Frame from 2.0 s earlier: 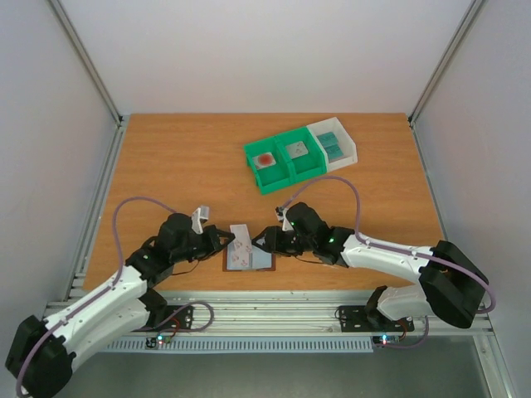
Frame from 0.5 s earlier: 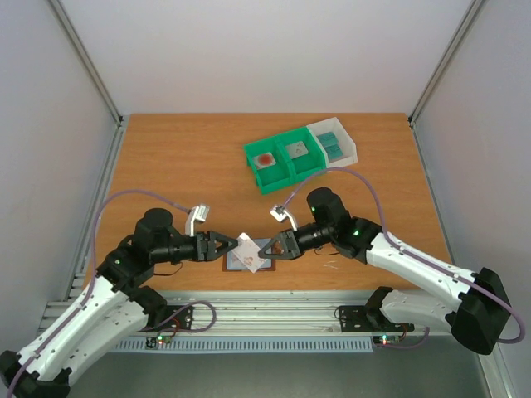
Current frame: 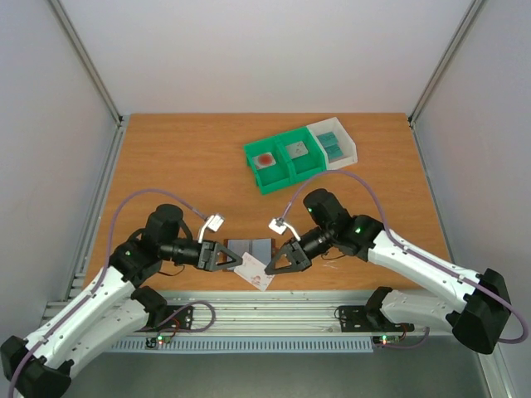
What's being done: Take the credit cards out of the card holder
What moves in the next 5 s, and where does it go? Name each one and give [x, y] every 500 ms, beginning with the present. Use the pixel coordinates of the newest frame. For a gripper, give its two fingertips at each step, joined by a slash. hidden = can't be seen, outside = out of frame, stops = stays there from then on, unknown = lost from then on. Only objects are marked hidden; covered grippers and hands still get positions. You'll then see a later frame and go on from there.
white card with red floral print: [254, 271] [253, 275] [252, 265] [248, 229] [247, 210] [247, 206] [247, 207] [256, 198] [272, 182] [291, 161] [300, 148]
robot's left gripper: [237, 260]/[240, 261] [242, 263]/[242, 263] [242, 254]/[242, 254] [233, 222]/[233, 222] [229, 206]/[229, 206] [230, 203]/[230, 203] [229, 203]/[229, 203] [227, 208]/[229, 204] [212, 222]/[226, 212] [209, 232]/[229, 224] [213, 236]/[234, 228]
robot's right gripper: [267, 272]/[267, 272] [265, 278]/[265, 278] [265, 264]/[268, 253] [266, 235]/[277, 227] [259, 215]/[264, 214] [260, 212]/[267, 212] [261, 210]/[264, 210] [262, 210]/[262, 210] [283, 187]/[283, 187] [307, 154]/[307, 154] [310, 146]/[310, 146]

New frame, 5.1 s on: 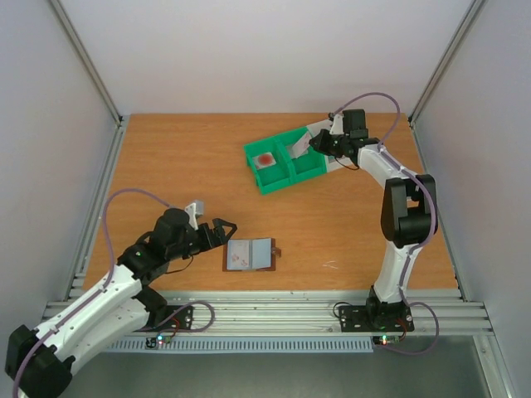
robot's left gripper: [214, 235]/[235, 228] [216, 233]/[237, 225] [218, 234]/[240, 225] [219, 233]/[241, 225] [220, 234]/[241, 225] [219, 234]/[241, 225] [219, 235]/[242, 226] [218, 238]/[237, 232] [225, 249]/[236, 244] [230, 252]/[233, 251] [233, 253]/[233, 253]
robot's right gripper: [310, 142]/[310, 142] [307, 137]/[307, 137] [306, 140]/[306, 140] [304, 141]/[305, 141] [302, 141]/[305, 141] [301, 140]/[307, 140] [300, 140]/[308, 140] [294, 153]/[302, 153] [279, 198]/[285, 197] [252, 232]/[257, 230] [248, 244]/[252, 242]

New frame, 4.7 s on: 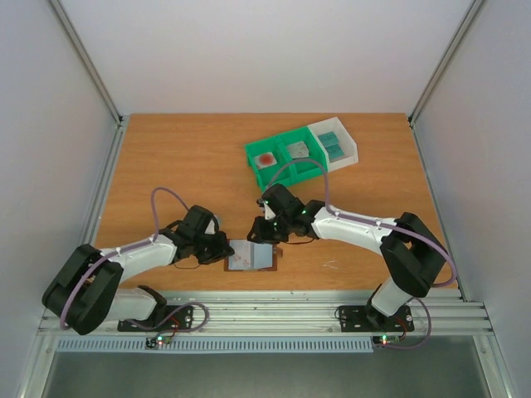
white card with red floral print: [241, 255] [241, 255] [241, 255] [241, 255] [241, 255] [241, 255] [243, 255] [243, 255] [243, 255] [242, 255] [255, 245]
robot's right gripper: [248, 240]/[252, 238] [249, 247]/[251, 246] [249, 250]/[252, 249] [249, 252]/[252, 251] [249, 252]/[250, 252] [248, 251]/[248, 251] [251, 251]/[251, 251] [250, 250]/[252, 250] [249, 251]/[251, 251] [249, 250]/[249, 250] [259, 241]/[259, 241]

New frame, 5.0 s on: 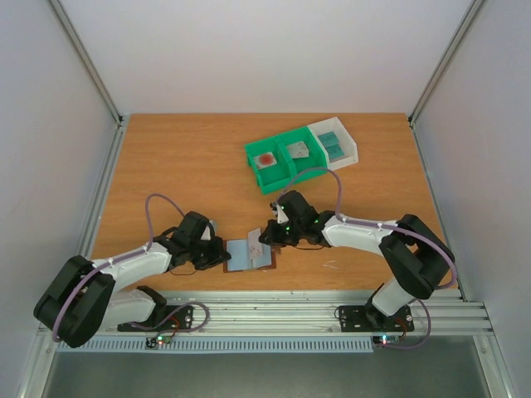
white card with red floral print: [256, 244] [254, 239] [253, 251] [252, 256] [254, 255] [249, 237] [236, 222] [227, 214] [223, 213] [225, 229] [229, 238]
robot's left gripper: [229, 257]/[229, 257] [224, 245]/[236, 240] [226, 235]/[238, 236] [237, 248]/[240, 248] [245, 247]/[245, 247] [237, 230]/[237, 230] [225, 220]/[225, 220] [213, 211]/[213, 211] [211, 213]/[213, 211] [212, 218]/[214, 217] [222, 223]/[222, 223]
robot's right gripper: [259, 240]/[259, 240] [259, 233]/[259, 233] [259, 246]/[259, 246] [257, 249]/[257, 249] [257, 249]/[256, 245] [257, 228]/[262, 222] [246, 211]/[250, 209] [242, 214]/[245, 214] [235, 219]/[235, 219] [239, 235]/[239, 235] [244, 242]/[244, 241]

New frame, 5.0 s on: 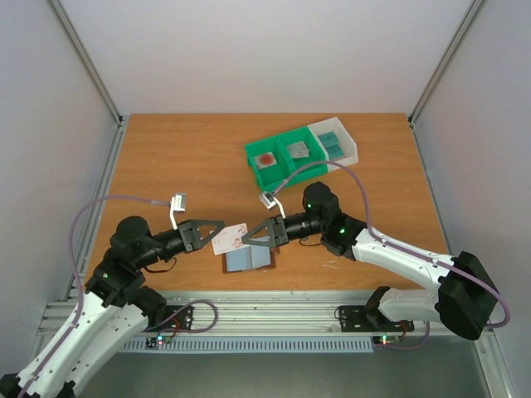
white card with red floral print: [230, 239] [227, 231] [224, 227] [229, 225] [252, 201] [291, 166] [311, 149] [311, 149] [310, 155] [309, 157] [309, 160]
robot's left gripper: [222, 224]/[222, 224] [216, 218]/[216, 218] [214, 214]/[214, 214] [202, 220]/[212, 213] [192, 221]/[213, 218] [200, 227]/[222, 227] [201, 226]/[223, 228] [203, 227]/[226, 228] [204, 225]/[228, 226] stops
robot's right gripper: [244, 242]/[244, 241] [243, 233]/[243, 231] [242, 230]/[242, 230] [246, 227]/[246, 227] [266, 204]/[266, 204] [300, 168]/[300, 168] [317, 150]/[317, 150] [315, 146]/[315, 146] [314, 151]/[314, 151] [312, 153]/[312, 153] [311, 157]/[311, 157]

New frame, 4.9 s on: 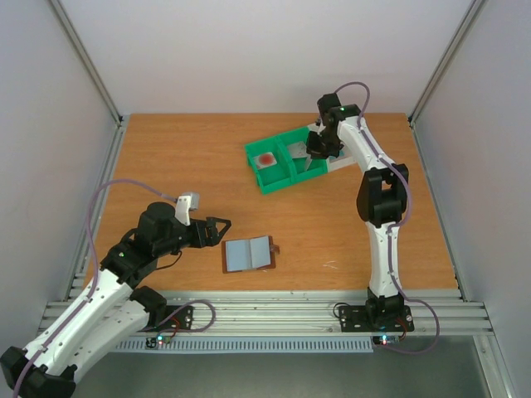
white card with red floral print: [309, 160] [308, 159] [306, 154] [304, 151] [302, 148] [298, 144] [297, 146] stops
robot's left gripper: [205, 223]/[228, 224] [205, 224]/[228, 224] [205, 224]/[228, 224] [205, 224]/[228, 224] [204, 223]/[227, 223] [206, 226]/[230, 225] [208, 224]/[233, 225] [209, 227]/[235, 225] [200, 219]/[228, 216] [181, 211]/[212, 207] [171, 205]/[201, 203]
robot's right gripper: [311, 157]/[311, 157] [310, 156]/[310, 156] [308, 151]/[308, 151] [309, 153]/[309, 153] [308, 144]/[308, 144] [299, 142]/[299, 142] [300, 142]/[303, 141] [300, 143]/[306, 142] [296, 152]/[310, 149] [293, 178]/[318, 169] [308, 200]/[334, 189]

